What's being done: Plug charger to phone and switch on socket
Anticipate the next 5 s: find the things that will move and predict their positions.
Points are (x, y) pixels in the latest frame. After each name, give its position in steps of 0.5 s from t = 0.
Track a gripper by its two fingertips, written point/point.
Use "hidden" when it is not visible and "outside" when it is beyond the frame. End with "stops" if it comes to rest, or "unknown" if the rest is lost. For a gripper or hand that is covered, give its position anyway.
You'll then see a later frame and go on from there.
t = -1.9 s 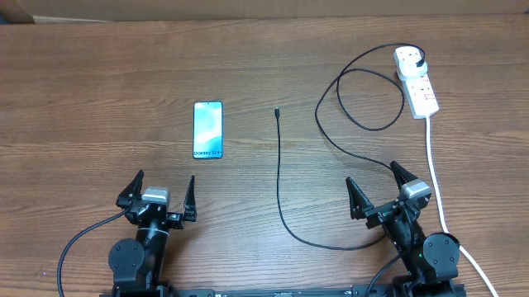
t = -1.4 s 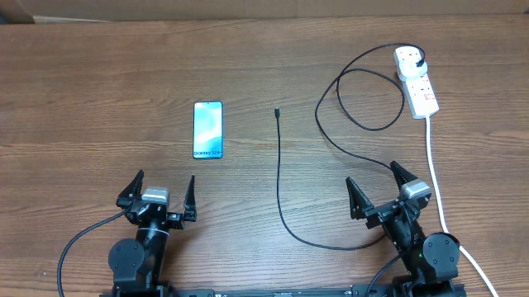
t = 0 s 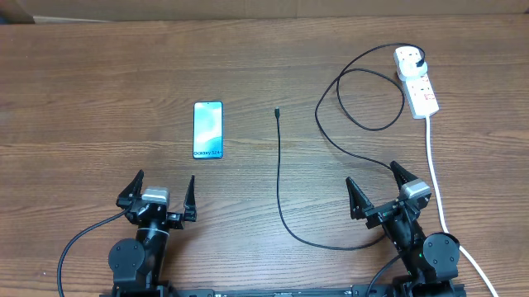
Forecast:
robot's left gripper: (143, 173)/(189, 177) (143, 173)/(189, 177) (143, 173)/(189, 177) (143, 173)/(189, 177) (143, 173)/(189, 177) (143, 173)/(189, 177) (142, 173)/(187, 177) (138, 174)/(184, 176) (136, 174)/(183, 176) (125, 150)/(174, 151) (135, 104)/(183, 101)

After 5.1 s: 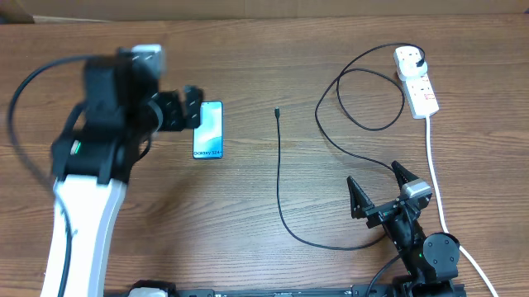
robot's left gripper: (150, 96)/(197, 95) (206, 114)/(234, 111) (171, 100)/(206, 91) (180, 108)/(213, 102) (187, 111)/(222, 106) (194, 134)/(226, 128) (195, 131)/(226, 125) (193, 126)/(224, 122) (199, 123)/(223, 120) (199, 123)/(223, 121) (198, 130)/(221, 127)
robot's right gripper: (352, 178)/(391, 163) (350, 179)/(387, 167) (354, 142)/(395, 136) (339, 106)/(379, 107) (339, 106)/(379, 108) (339, 106)/(379, 108) (339, 106)/(379, 108) (337, 107)/(376, 109) (337, 105)/(376, 107) (336, 104)/(375, 106) (334, 101)/(372, 102)

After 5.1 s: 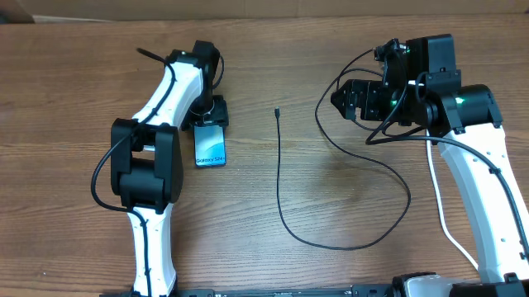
blue-screen Galaxy phone: (208, 136) (207, 91) (203, 87) (199, 82) (196, 77) (200, 76) (201, 76) (201, 75) (201, 74) (199, 74) (194, 72)
black charger cable plug: (277, 113) (277, 113) (277, 113) (277, 113) (277, 113) hidden hidden hidden (277, 123) stops
robot's left gripper: (196, 130)/(220, 126) (191, 84)/(214, 71) (184, 88)/(202, 66) (192, 87)/(207, 63) (185, 86)/(199, 62) (191, 87)/(204, 62) (194, 86)/(206, 61) (194, 86)/(206, 60) (193, 84)/(207, 59) (184, 72)/(204, 55) (181, 70)/(201, 54)
robot's right gripper: (335, 100)/(371, 102) (312, 98)/(342, 99) (295, 88)/(309, 89) (277, 102)/(288, 103) (274, 106)/(282, 106) (278, 114)/(285, 114) (274, 118)/(280, 118) (278, 126)/(278, 126) (285, 131)/(285, 131) (280, 117)/(280, 117) (282, 126)/(293, 127)

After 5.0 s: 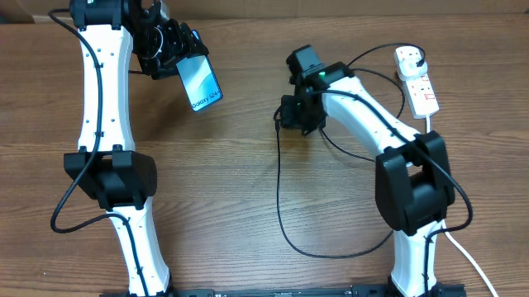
blue-screen Galaxy phone: (194, 72) (196, 75) (196, 76) (196, 76) (197, 76) (197, 76) (197, 76) (197, 76) (198, 76) (202, 70) (206, 64)
black charger cable plug: (277, 125) hidden hidden hidden hidden hidden hidden hidden (272, 139) (269, 132) (260, 135)
robot's left gripper: (181, 70)/(202, 54) (182, 74)/(202, 57) (182, 76)/(202, 58) (182, 76)/(202, 58) (183, 76)/(201, 58) (183, 76)/(202, 57) (183, 76)/(202, 58) (183, 77)/(202, 58) (185, 77)/(203, 58) (188, 71)/(206, 52) (195, 61)/(212, 45)
robot's right gripper: (283, 126)/(294, 127) (275, 126)/(287, 125) (275, 124)/(285, 124) (279, 128)/(279, 128) (290, 134)/(290, 134) (288, 134)/(288, 134) (285, 145)/(290, 146) (283, 146)/(284, 147) (273, 145)/(273, 145) (270, 137)/(270, 137) (266, 140)/(266, 140)

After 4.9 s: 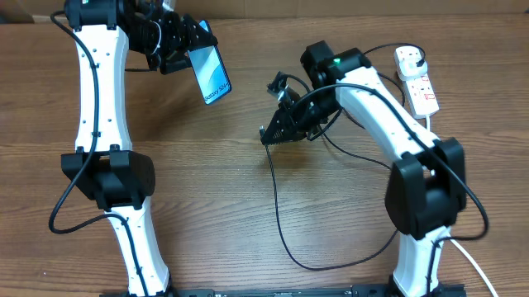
blue-screen Galaxy phone: (206, 63) (207, 69) (211, 87) (208, 86) (210, 86) (210, 89) (214, 90) (218, 91) (223, 93) stops
black charger cable plug: (263, 134) (244, 140) (234, 146) (227, 139) (233, 132) (242, 132) (241, 133) (240, 134) stops
robot's left gripper: (195, 61)/(212, 45) (198, 70)/(216, 52) (198, 84)/(219, 68) (196, 83)/(218, 69) (199, 83)/(220, 69) (192, 86)/(215, 72) (202, 91)/(222, 76) (207, 90)/(227, 75) (214, 91)/(234, 77) stops
robot's right gripper: (266, 142)/(266, 142) (247, 150)/(247, 150) (238, 155)/(238, 155) (229, 149)/(229, 149) (234, 143)/(234, 143) (252, 137)/(252, 137) (248, 142)/(248, 142) (243, 145)/(243, 145) stops

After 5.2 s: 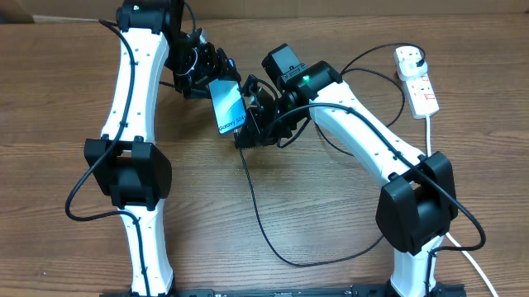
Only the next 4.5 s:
blue-screen Galaxy phone: (225, 97) (225, 97) (226, 97) (226, 97) (226, 97) (225, 97) (221, 98) (217, 100) (215, 117) (213, 127)
black charger cable plug: (237, 136) (236, 135) (238, 136) (238, 136) (235, 135) (231, 135) (226, 137) (221, 140) (217, 153) (214, 161)
robot's left gripper: (214, 93)/(235, 80) (214, 94)/(236, 82) (216, 94)/(237, 81) (217, 94)/(238, 81) (217, 94)/(238, 82) (216, 94)/(237, 82) (216, 96)/(238, 84) (202, 95)/(226, 87) (206, 116)/(229, 112) (202, 120)/(224, 118)
robot's right gripper: (240, 146)/(240, 146) (240, 146)/(240, 146) (241, 147)/(241, 147) (241, 147)/(241, 147) (240, 146)/(240, 146) (235, 143)/(235, 143) (236, 140)/(246, 140) (285, 101)/(301, 103) (314, 96)/(333, 99) (315, 96)/(338, 100)

